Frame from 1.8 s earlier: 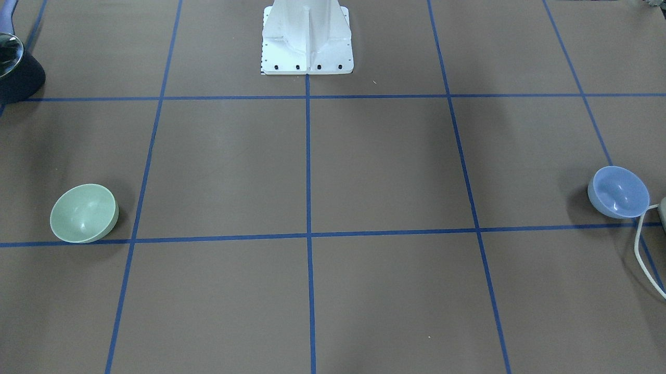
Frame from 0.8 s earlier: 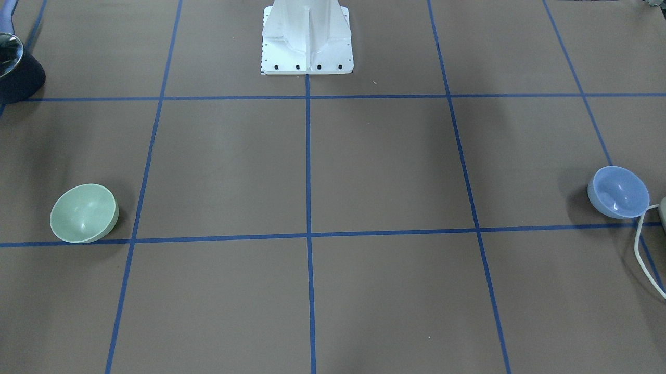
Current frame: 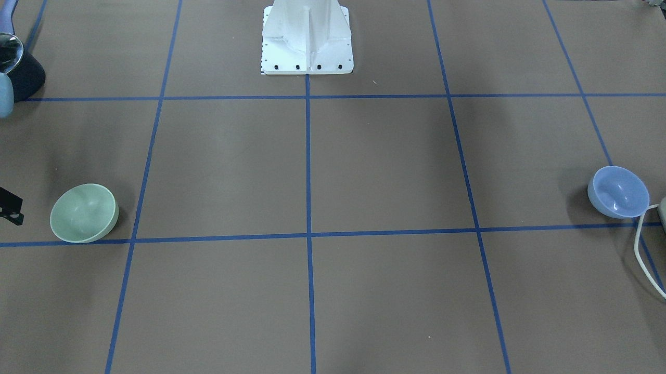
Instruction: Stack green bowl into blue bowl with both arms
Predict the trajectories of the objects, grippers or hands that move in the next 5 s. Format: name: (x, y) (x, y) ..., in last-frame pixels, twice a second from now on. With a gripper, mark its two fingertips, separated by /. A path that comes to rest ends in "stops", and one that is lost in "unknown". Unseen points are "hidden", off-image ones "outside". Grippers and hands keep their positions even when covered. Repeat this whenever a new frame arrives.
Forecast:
robot's left gripper: outside outside outside/(663, 180) outside/(648, 187) outside/(644, 185) outside/(639, 178) (658, 179)/(625, 179) (656, 181)/(623, 181) (655, 181)/(622, 182) (650, 183)/(622, 184) (638, 187)/(629, 187)
robot's right gripper: (32, 223)/outside (40, 224)/outside (46, 221)/outside (49, 220)/(3, 228) (49, 220)/(3, 229) (50, 220)/(3, 229) (50, 220)/(3, 229) (49, 220)/(3, 227) (57, 217)/(12, 224) stops

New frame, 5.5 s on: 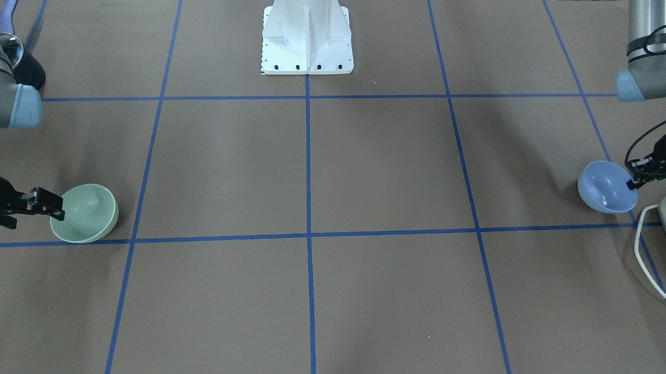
green bowl: (84, 214) (84, 214) (84, 214) (84, 214) (84, 214) (89, 217) (101, 227) (113, 228) (126, 226) (139, 224) (141, 226)
blue bowl: (608, 187) (597, 188) (571, 184) (550, 183) (529, 181) (489, 179) (413, 178) (371, 175) (342, 172) (313, 168) (311, 167)
robot's left gripper: (632, 187)/(631, 187) (618, 187)/(617, 187) (598, 184)/(596, 184) (562, 180)/(561, 180) (549, 178)/(548, 178) (531, 178)/(529, 178) (447, 176)/(446, 176) (373, 169)/(371, 169) (346, 164)/(344, 165) (340, 162)/(339, 162) (338, 159)/(335, 160)
robot's right gripper: (61, 217)/(17, 224) (61, 216)/(17, 224) (60, 215)/(17, 222) (67, 220)/(26, 227) (69, 223)/(41, 228) (64, 225)/(62, 226) (72, 232)/(70, 232) (95, 231)/(93, 231) (109, 228)/(107, 228) stops

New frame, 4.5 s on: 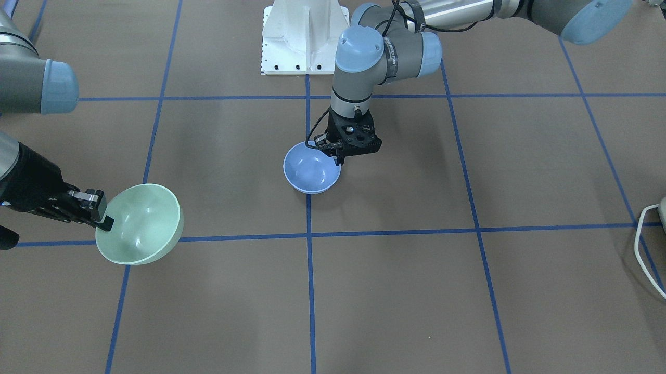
green bowl: (139, 224) (141, 226) (147, 226) (215, 203) (275, 182) (300, 164) (311, 155) (311, 154) (310, 152) (309, 156) (308, 161)
robot's left gripper: (340, 162)/(339, 162) (338, 159)/(335, 159) (354, 155)/(329, 155) (434, 162)/(394, 157) (557, 172)/(515, 162) (649, 158)/(605, 146) outside/(641, 137) outside/(642, 135) outside/(643, 133) stops
robot's right gripper: (110, 227)/(108, 227) (110, 227)/(108, 227) (120, 227)/(118, 227) (189, 209)/(187, 209) (249, 181)/(248, 181) (278, 163)/(276, 163) (287, 153)/(285, 153) (285, 153)/(283, 153) (284, 155)/(283, 155) (282, 160)/(280, 160) (282, 162)/(280, 162)

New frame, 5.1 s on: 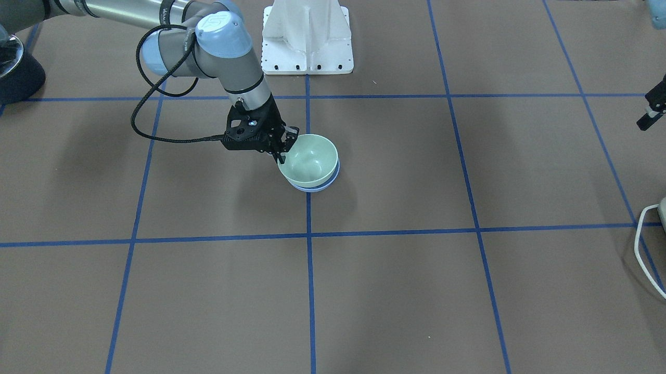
robot's left gripper: outside/(642, 129) outside/(642, 129) outside/(642, 129) outside/(643, 129) outside/(643, 129) outside/(643, 129) outside/(645, 129) outside/(661, 125) outside outside outside
robot's right gripper: (282, 162)/(280, 162) (285, 164)/(283, 164) (286, 164)/(285, 164) (288, 161)/(287, 161) (288, 162)/(286, 162) (295, 165)/(278, 166) (264, 187)/(225, 190) (162, 220)/(118, 228) (58, 230)/(10, 234) outside outside

